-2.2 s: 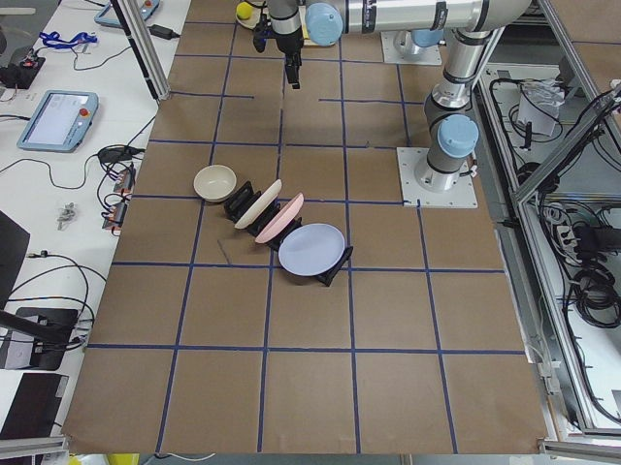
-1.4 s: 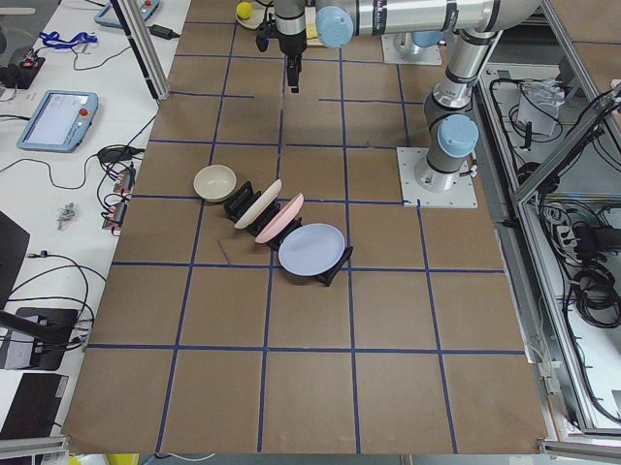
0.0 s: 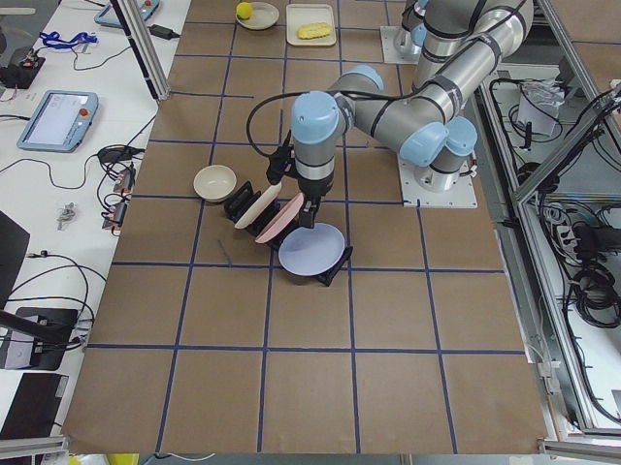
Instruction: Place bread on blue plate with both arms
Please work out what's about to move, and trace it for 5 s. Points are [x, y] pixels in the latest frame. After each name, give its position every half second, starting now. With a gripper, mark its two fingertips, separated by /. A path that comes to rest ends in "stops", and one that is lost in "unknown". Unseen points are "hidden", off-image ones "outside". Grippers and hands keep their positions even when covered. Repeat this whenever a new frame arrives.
blue plate: [311, 249] [311, 249] [311, 249] [311, 249] [311, 249] [311, 249] [311, 248] [314, 242] [324, 218] [333, 194] [307, 151]
left gripper: [306, 228]/[311, 216] [298, 263]/[305, 251] [291, 296]/[298, 285] [289, 295]/[296, 283] [288, 294]/[294, 282] [289, 293]/[294, 283] [291, 292]/[295, 285] [294, 283]/[297, 278] [303, 249]/[304, 245] [312, 216]/[312, 211] [291, 168]/[290, 163]

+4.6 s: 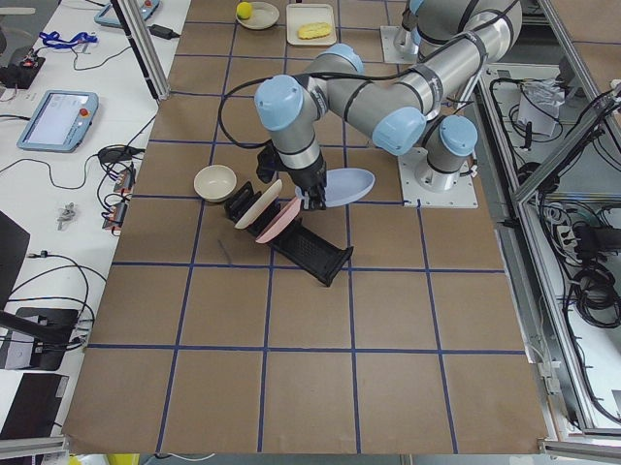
blue plate: [336, 188] [297, 137] [271, 102] [275, 99] [279, 95] stops
left gripper: [314, 207]/[313, 202] [283, 154]/[281, 150] [262, 116]/[260, 112] [267, 112]/[264, 108] [272, 108]/[269, 104] [275, 103]/[271, 98] [273, 94]/[269, 88] [276, 91]/[272, 84] [281, 89]/[277, 82] [285, 87]/[281, 80] [287, 86]/[283, 80]

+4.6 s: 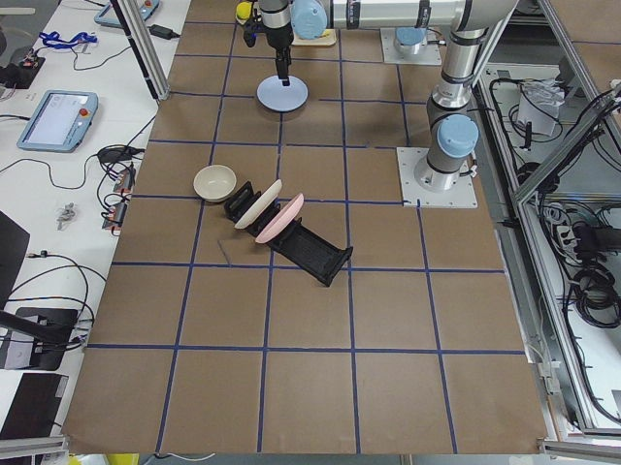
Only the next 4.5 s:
yellow bread: hidden hidden hidden hidden hidden hidden [285, 75] [288, 81] [287, 86] [285, 90]
right gripper: [311, 22]/[310, 15] [312, 26]/[311, 19] [313, 30]/[312, 23] [313, 35]/[312, 28] [310, 25]/[309, 19] [298, 49]/[297, 42] [286, 79]/[283, 71] [288, 84]/[285, 76] [287, 67]/[284, 59] [285, 54]/[283, 46]

